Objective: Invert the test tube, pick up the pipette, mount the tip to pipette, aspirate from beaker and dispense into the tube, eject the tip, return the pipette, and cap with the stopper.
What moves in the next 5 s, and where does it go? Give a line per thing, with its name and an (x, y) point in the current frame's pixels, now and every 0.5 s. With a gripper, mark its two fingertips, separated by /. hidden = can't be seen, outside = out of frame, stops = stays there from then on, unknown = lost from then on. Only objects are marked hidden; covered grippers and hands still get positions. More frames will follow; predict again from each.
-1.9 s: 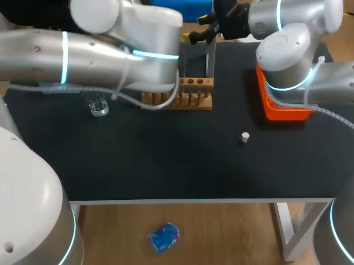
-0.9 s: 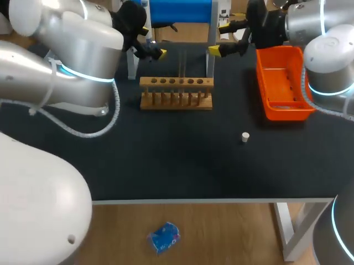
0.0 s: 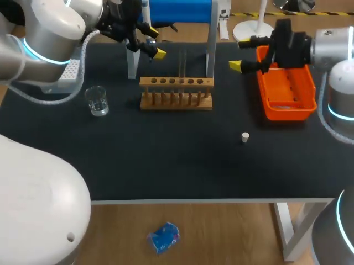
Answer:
robot's right gripper: (228, 63)/(236, 45) (240, 87)/(246, 67) (250, 96)/(255, 75) (250, 99)/(256, 79) (260, 127)/(268, 108) (262, 147)/(271, 127) (265, 154)/(275, 134) (262, 155)/(272, 136) (253, 151)/(262, 136) (246, 146)/(254, 134) (242, 143)/(249, 132)

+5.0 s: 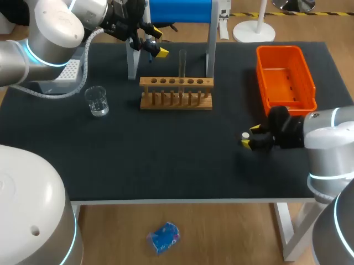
small white stopper: (245, 137) (245, 137) (245, 137) (244, 136) (243, 130) (242, 114) (243, 94) (243, 89) (235, 71) (226, 62) (219, 55)
robot's right gripper: (242, 143)/(249, 132) (240, 140)/(246, 132) (239, 138)/(244, 132) (241, 137)/(243, 134) (239, 132)/(241, 129) (237, 117)/(238, 113) (238, 94)/(239, 90) (240, 93)/(240, 89) (233, 74)/(232, 70) (214, 56)/(214, 52) (209, 52)/(209, 48)

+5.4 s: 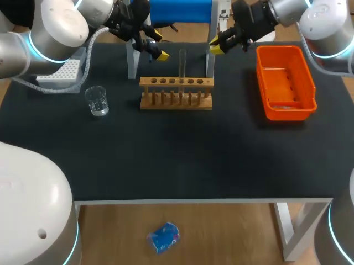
small white stopper: (212, 50) (203, 49) (193, 46) (185, 45) (182, 44) stops
robot's right gripper: (209, 52)/(209, 48) (204, 52)/(203, 48) (189, 48)/(188, 44) (182, 47)/(181, 43) (180, 47)/(179, 43) stops

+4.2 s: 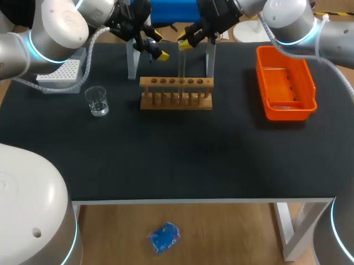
robot's right gripper: (178, 48)/(177, 44) (179, 50)/(177, 46) (179, 47)/(178, 44) (180, 51)/(179, 47) (179, 51)/(178, 47) (180, 53)/(179, 49) (180, 53)/(179, 50) (180, 55)/(179, 51) (181, 57)/(179, 51) (182, 60)/(178, 42) (185, 54)/(180, 37)

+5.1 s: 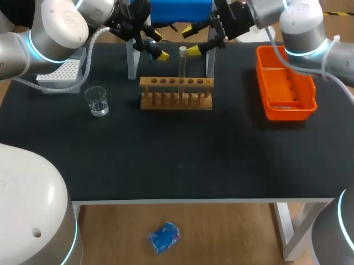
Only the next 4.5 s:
robot's right gripper: (185, 52)/(181, 38) (184, 47)/(183, 46) (179, 45)/(179, 45) (177, 46)/(177, 46) (177, 48)/(177, 48) (178, 48)/(178, 48) (177, 49)/(177, 48) (178, 47)/(178, 47) (179, 42)/(179, 42) (190, 42)/(187, 35)

